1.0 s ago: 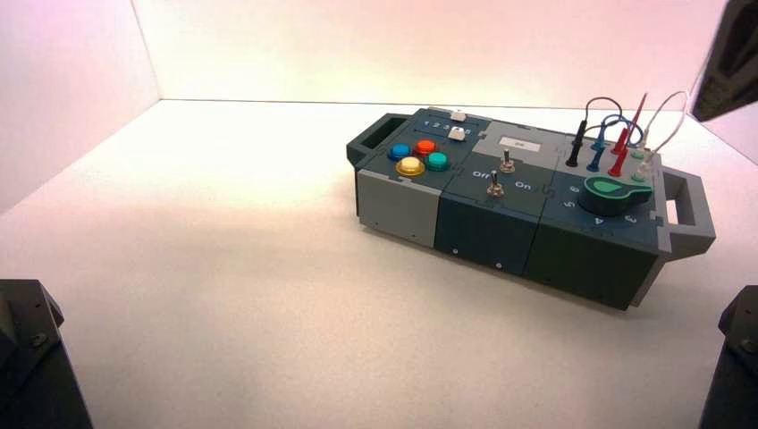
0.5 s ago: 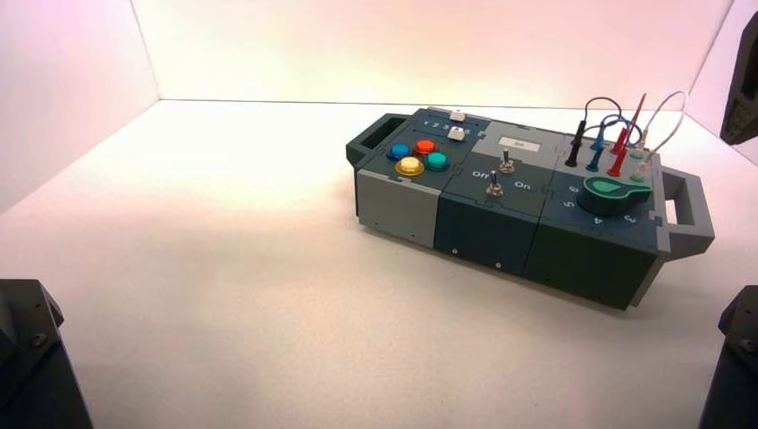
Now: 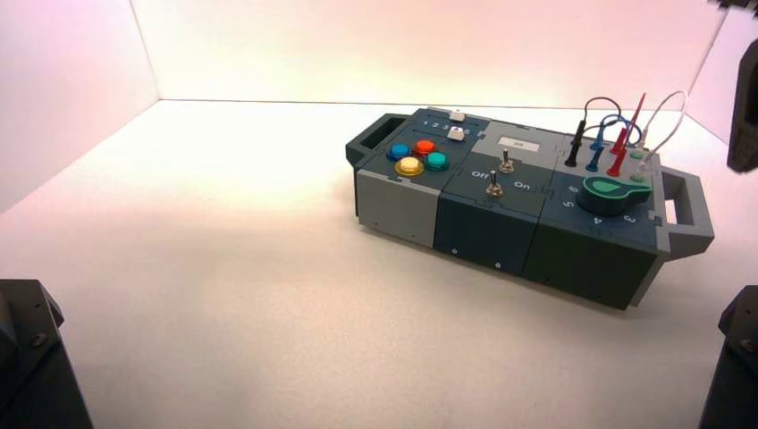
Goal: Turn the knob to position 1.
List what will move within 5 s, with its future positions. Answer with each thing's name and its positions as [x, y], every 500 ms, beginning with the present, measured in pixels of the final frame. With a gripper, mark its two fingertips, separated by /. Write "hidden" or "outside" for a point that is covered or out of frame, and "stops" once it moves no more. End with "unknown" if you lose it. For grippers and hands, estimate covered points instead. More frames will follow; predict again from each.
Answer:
right gripper: [733, 169]/[740, 172] [693, 180]/[699, 182] [669, 189]/[675, 190] [660, 197]/[666, 198] [653, 204]/[659, 205] [647, 201]/[653, 202] [642, 200]/[648, 201] [640, 196]/[647, 197] [636, 192]/[643, 193] [630, 185]/[637, 186] [629, 183]/[635, 184]

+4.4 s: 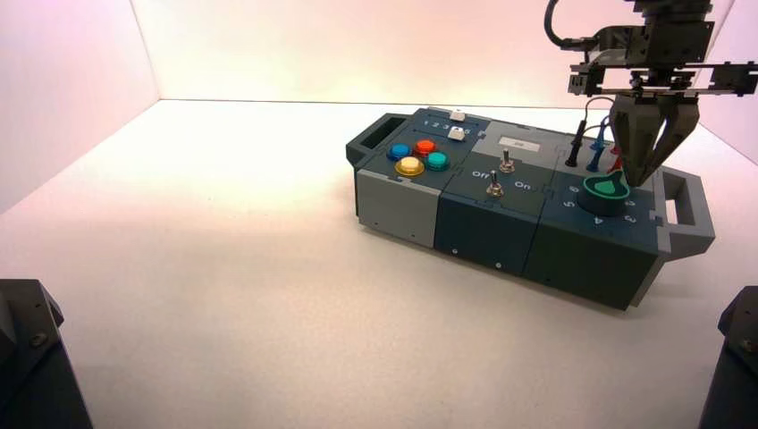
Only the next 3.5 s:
right gripper: [630, 185]/[637, 186] [629, 184]/[636, 184] [628, 183]/[634, 183] [627, 181]/[632, 181] [624, 180]/[631, 180] [622, 179]/[629, 179] [623, 175]/[629, 175] [624, 170]/[630, 170]

